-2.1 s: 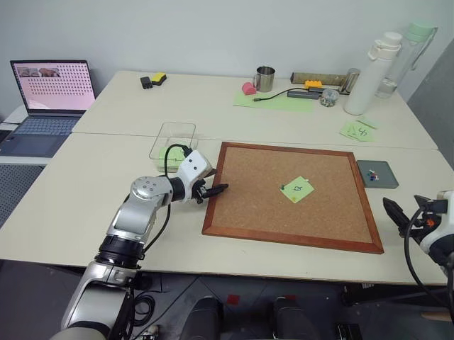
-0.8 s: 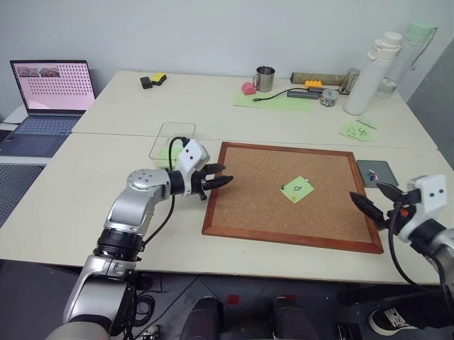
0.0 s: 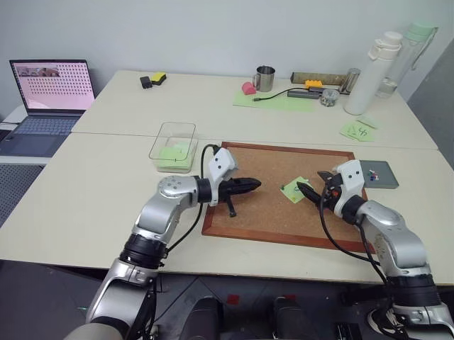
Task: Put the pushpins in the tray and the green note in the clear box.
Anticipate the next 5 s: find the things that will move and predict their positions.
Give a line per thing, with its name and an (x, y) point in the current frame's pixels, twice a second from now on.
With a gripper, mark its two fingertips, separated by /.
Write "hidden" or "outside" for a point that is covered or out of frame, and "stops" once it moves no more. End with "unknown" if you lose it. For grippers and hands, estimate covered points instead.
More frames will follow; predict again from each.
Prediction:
white pushpin: (307, 181) (307, 181) (307, 181) hidden hidden hidden (373, 176) (373, 176) (373, 176) hidden hidden
left gripper: (261, 184)/(258, 181) (262, 205)/(259, 203) (262, 205)/(259, 203) (263, 205)/(260, 203) (262, 206)/(260, 204) (260, 207)/(257, 205) stops
right gripper: (297, 182)/(317, 172) (289, 183)/(309, 175) (299, 179)/(306, 176) (312, 172)/(315, 170) (343, 167)/(346, 164) (368, 163)/(375, 161) (353, 157)/(365, 155) (320, 176)/(330, 172) (287, 194)/(294, 189) (313, 182)/(316, 179) (362, 160)/(365, 159)

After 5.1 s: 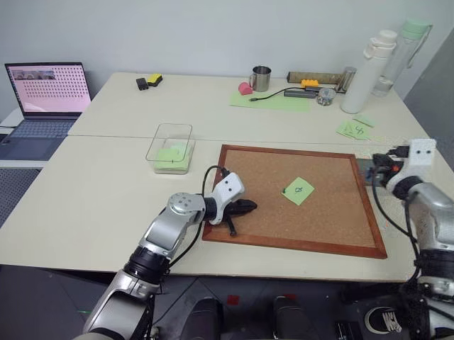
green note: (298, 191) (296, 191) (297, 191) (297, 191) (296, 190) (300, 185) (307, 180) (296, 178) (285, 177) (282, 179) (279, 181)
left gripper: (258, 206)/(255, 204) (256, 206)/(254, 204) (256, 206)/(254, 204) (256, 205)/(254, 203) (255, 205)/(253, 203) (256, 203)/(254, 201) (265, 188)/(261, 184) (277, 185)/(273, 182) (288, 182)/(285, 180) stops
right gripper: (372, 156)/(375, 154) (372, 165)/(381, 162) (332, 167)/(344, 163) (277, 188)/(287, 181) (276, 191)/(282, 186) (280, 186)/(283, 184) (285, 192)/(286, 187) (275, 197)/(277, 192) (265, 203)/(269, 197) (266, 199)/(270, 194) (272, 190)/(277, 186)

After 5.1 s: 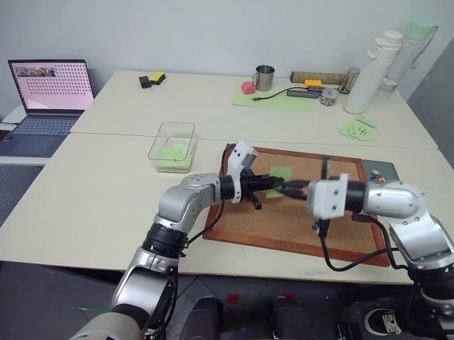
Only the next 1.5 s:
green note: (279, 182) (301, 178) (312, 177) (301, 168)
left gripper: (284, 181)/(282, 178) (306, 180)/(303, 178) (315, 181)/(312, 179) (304, 171)/(302, 169)
right gripper: (273, 188)/(278, 184) (339, 169)/(343, 164) (375, 166)/(380, 163) (370, 157)/(386, 155)

